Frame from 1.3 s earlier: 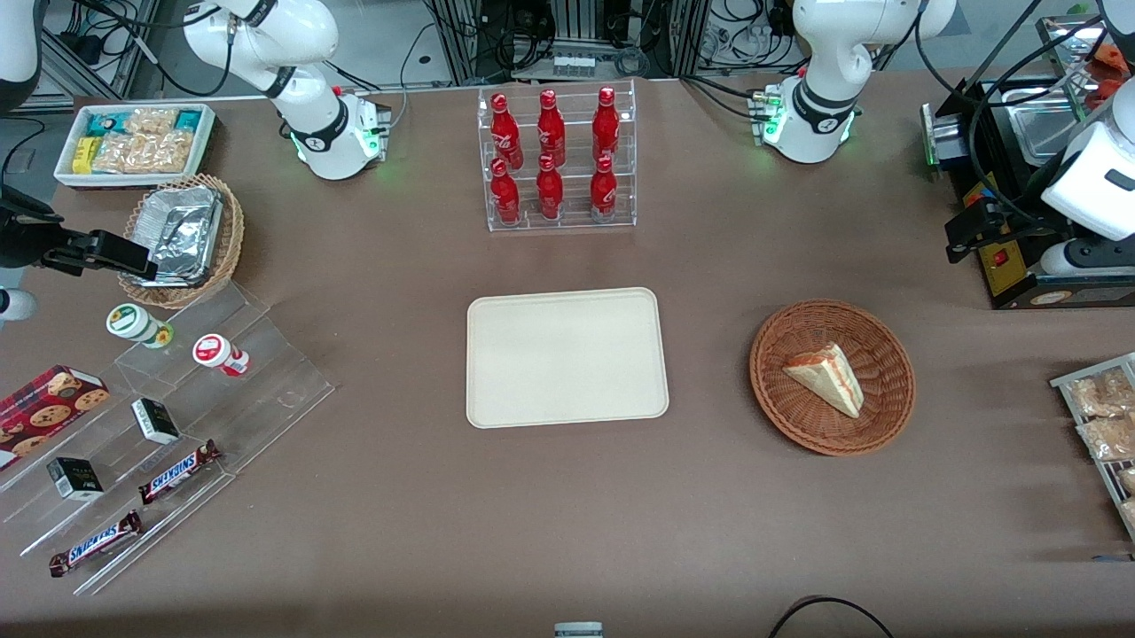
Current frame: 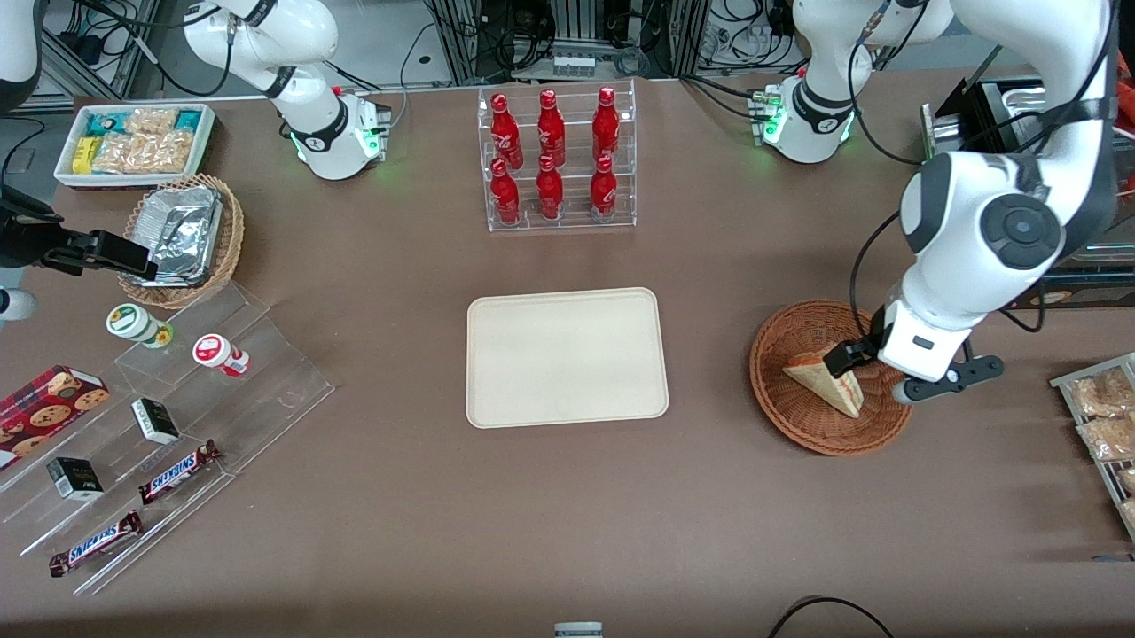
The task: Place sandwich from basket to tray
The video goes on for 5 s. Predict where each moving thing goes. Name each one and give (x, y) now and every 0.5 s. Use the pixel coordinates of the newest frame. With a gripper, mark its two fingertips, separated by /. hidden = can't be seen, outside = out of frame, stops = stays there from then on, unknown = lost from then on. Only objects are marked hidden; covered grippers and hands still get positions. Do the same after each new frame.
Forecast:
triangular sandwich: (826, 378) (826, 378) (826, 378) (826, 378) (826, 378) (828, 379) (796, 368) (745, 358) (649, 360) (564, 360) (556, 359)
gripper: (836, 372)/(890, 355) (820, 377)/(859, 352) (829, 372)/(864, 344) (824, 374)/(857, 344) (815, 379)/(845, 350) (817, 373)/(830, 362) (835, 351)/(842, 346) (732, 333)/(741, 330) (617, 328)/(626, 327) (555, 325)/(564, 325) (553, 327)/(561, 327)

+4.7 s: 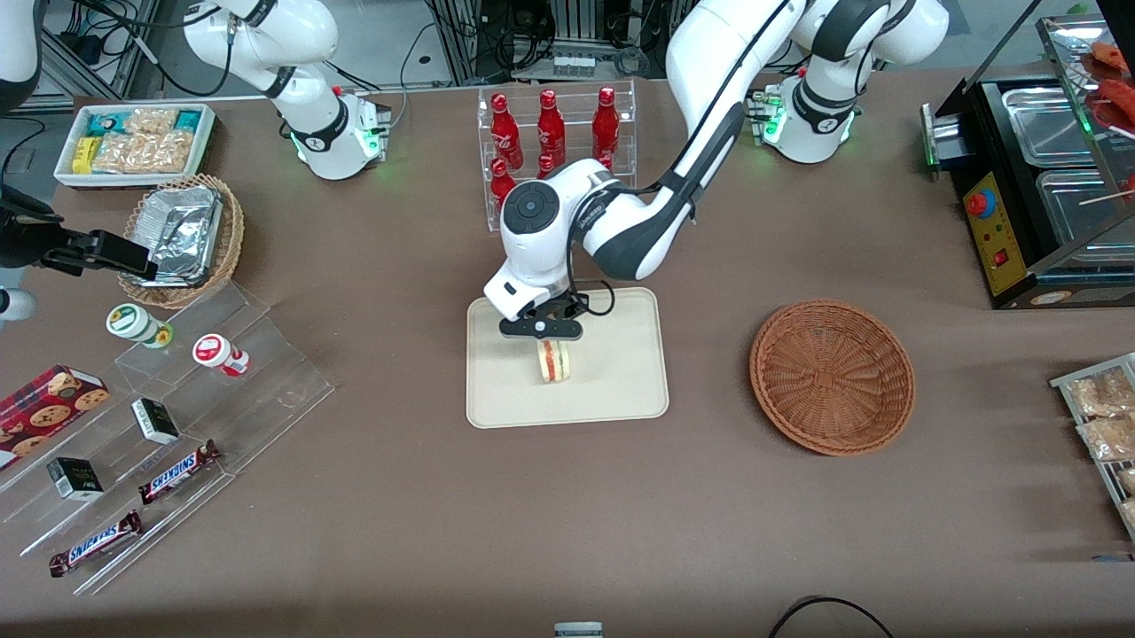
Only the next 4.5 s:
gripper: (549, 323)/(557, 323) (555, 329)/(563, 329) (555, 334)/(563, 335) (558, 336)/(568, 337) (535, 336)/(579, 337) (565, 337)/(621, 332) (692, 321)/(758, 309) (833, 290)/(906, 281) (915, 268)/(990, 265) (946, 268)/(1023, 268)

